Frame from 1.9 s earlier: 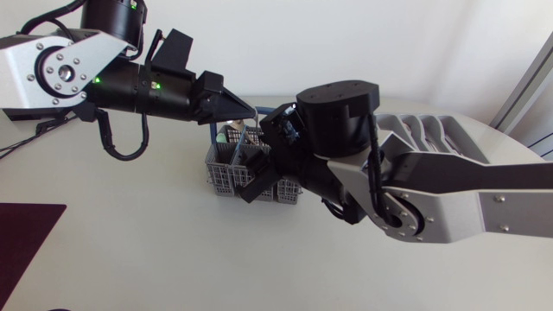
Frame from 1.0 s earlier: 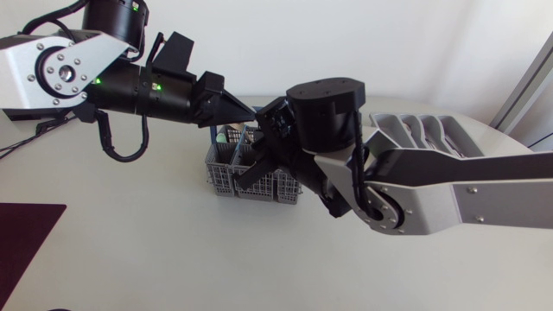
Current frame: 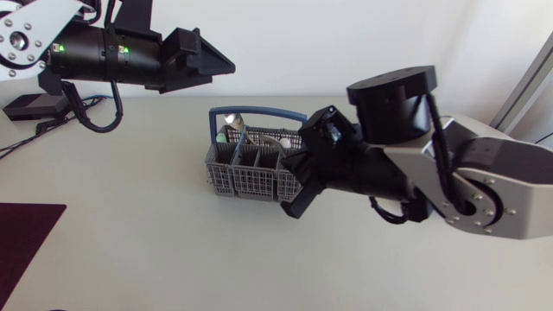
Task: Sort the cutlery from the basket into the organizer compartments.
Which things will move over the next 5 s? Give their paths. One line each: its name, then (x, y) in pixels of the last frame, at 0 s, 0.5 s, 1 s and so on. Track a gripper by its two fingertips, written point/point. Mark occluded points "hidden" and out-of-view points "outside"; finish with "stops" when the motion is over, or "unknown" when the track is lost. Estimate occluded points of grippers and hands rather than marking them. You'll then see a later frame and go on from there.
small metal spoon: (279, 149) (358, 166) (428, 176) (461, 181) (468, 189) (467, 193) stops
robot's left gripper: (212, 86)/(237, 76) (193, 107)/(222, 112) (196, 132)/(224, 149) (204, 140)/(232, 162) (200, 139)/(230, 162) (198, 144)/(226, 170) (205, 132)/(235, 158) (208, 142)/(236, 168) (224, 147)/(249, 172) (235, 134)/(257, 152) (238, 130)/(260, 145)
robot's right gripper: (285, 163)/(285, 163) (373, 177)/(373, 177) (430, 188)/(430, 188) (462, 192)/(462, 192) (469, 197)/(469, 197) (464, 200)/(465, 187) (450, 182)/(458, 157) (396, 193)/(406, 164) (373, 197)/(384, 168) stops

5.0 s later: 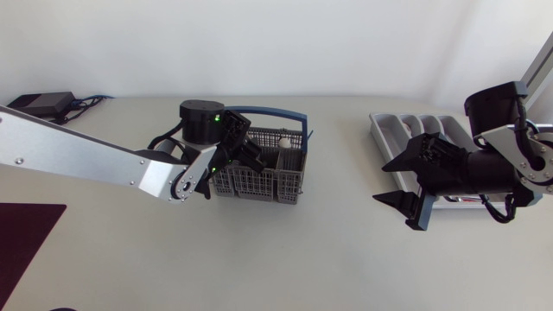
blue chopstick: hidden hidden hidden hidden (224, 109) (250, 111) (257, 114) (264, 117) (273, 120) (324, 128) (418, 128)
robot's left gripper: (238, 130)/(260, 145) (238, 128)/(260, 143) (232, 128)/(255, 144) (244, 122)/(244, 122) (236, 80)/(236, 80) (256, 76)/(256, 76) (265, 80)/(265, 80) (270, 82)/(270, 82) (266, 82)/(277, 80) (207, 41)/(235, 35) (186, 98)/(213, 109)
robot's right gripper: (372, 201)/(382, 172) (372, 203)/(382, 174) (371, 207)/(381, 178) (362, 207)/(372, 176) (340, 188)/(354, 156) (299, 164)/(315, 140) (260, 131)/(279, 117) (250, 124)/(259, 119) (251, 130)/(252, 129) (321, 134)/(321, 134) (415, 143)/(415, 143)

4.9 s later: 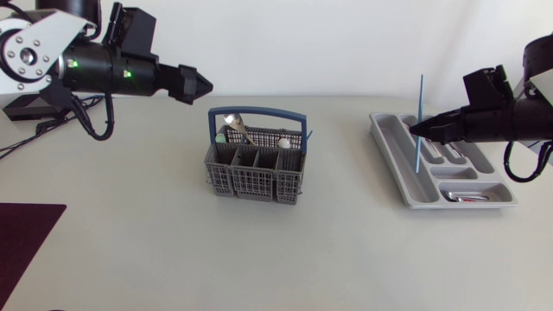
blue chopstick: (419, 124) (414, 143) (410, 158) hidden hidden hidden hidden hidden hidden hidden hidden
blue chopstick: (297, 153) (297, 153) (297, 153) (297, 153) (297, 153) (297, 153) (296, 153) (296, 152) (309, 129) (356, 107) (400, 127)
robot's left gripper: (188, 89)/(215, 97) (194, 113)/(221, 132) (196, 130)/(221, 152) (199, 154)/(222, 180) (202, 166)/(223, 194) (202, 168)/(222, 196) (201, 167)/(222, 196) (202, 168)/(222, 197) (201, 168)/(222, 198) (203, 172)/(224, 204) (205, 174)/(226, 206)
robot's right gripper: (409, 133)/(410, 133) (412, 155)/(412, 155) (402, 165)/(408, 164) (372, 135)/(387, 129) (316, 137)/(331, 128) (307, 136)/(321, 127) (307, 136)/(315, 131) (308, 133)/(308, 133) (322, 110)/(322, 110) (371, 80)/(371, 80) (435, 102)/(435, 102)

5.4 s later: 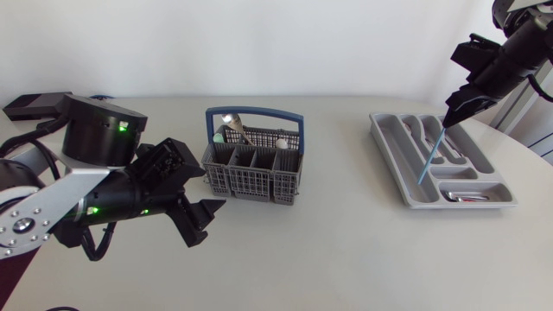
blue chopstick: (433, 151) (433, 163) (428, 165) (418, 166) (410, 168) stops
gray cutlery basket with blue handle: (253, 162) (253, 162) (253, 162) (253, 162) (253, 162) (253, 162) (252, 162) (254, 159) (256, 165) (262, 178) (265, 183)
large metal spoon: (243, 136) (243, 136) (243, 136) (243, 136) (243, 136) (243, 136) (243, 136) (246, 134) (252, 137) (270, 145) (277, 149)
robot's left gripper: (205, 179)/(225, 211) (205, 179)/(225, 211) (205, 179)/(224, 211) (205, 179)/(224, 211) (195, 174)/(216, 204) (184, 173)/(205, 195) (201, 173)/(208, 179) (208, 171)/(208, 172) (202, 168)/(202, 168) (217, 158)/(217, 158) (216, 158)/(216, 158)
robot's right gripper: (444, 129)/(444, 129) (443, 139)/(443, 139) (426, 143)/(426, 143) (403, 138)/(403, 138) (397, 143)/(401, 142) (370, 119)/(382, 116) (323, 122)/(324, 122) (305, 132)/(305, 132) (305, 155)/(305, 155) (306, 184)/(306, 184) (310, 180)/(310, 180)

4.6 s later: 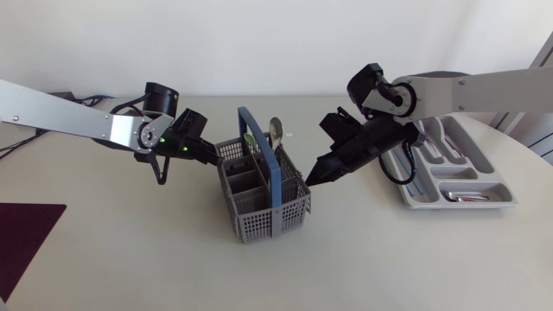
large metal spoon: (274, 147) (278, 150) (280, 151) (281, 151) (292, 160) (296, 162) (299, 162) (302, 163) (303, 172) (297, 180) (294, 182)
robot's left gripper: (221, 157)/(221, 158) (210, 154)/(210, 154) (212, 167)/(213, 168) (217, 161)/(217, 162) (248, 148)/(248, 149) (202, 153)/(203, 153) (202, 219)/(202, 219) (222, 219)/(222, 219) (221, 198)/(221, 198) (214, 179)/(214, 179) (208, 154)/(212, 161)
robot's right gripper: (306, 187)/(306, 187) (309, 177)/(311, 176) (297, 180)/(301, 178) (314, 198)/(314, 197) (292, 216)/(292, 216) (329, 163)/(329, 163) (316, 142)/(316, 142) (306, 147)/(306, 147) (316, 163)/(316, 163) (321, 178)/(321, 178) (336, 172)/(339, 172)

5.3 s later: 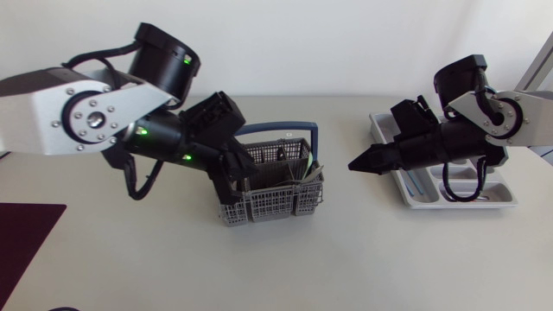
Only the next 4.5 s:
large metal spoon: (294, 182) (294, 182) (294, 182) (293, 182) (292, 180) (291, 179) (283, 143) (276, 92) (301, 119) (312, 122)
robot's left gripper: (255, 169)/(260, 180) (297, 168)/(303, 179) (314, 175)/(320, 187) (309, 177)/(316, 188) (312, 177)/(318, 188) (311, 174)/(318, 185) (298, 128)/(308, 136) (289, 71)/(289, 71) (313, 96)/(314, 96) (326, 94)/(326, 94)
robot's right gripper: (349, 169)/(356, 168) (362, 165)/(371, 163) (365, 167)/(374, 166) (355, 178)/(363, 175) (344, 193)/(351, 186) (345, 199)/(352, 192) (339, 206)/(345, 198) (334, 197)/(342, 186) (317, 159)/(329, 144) (300, 148)/(311, 133)

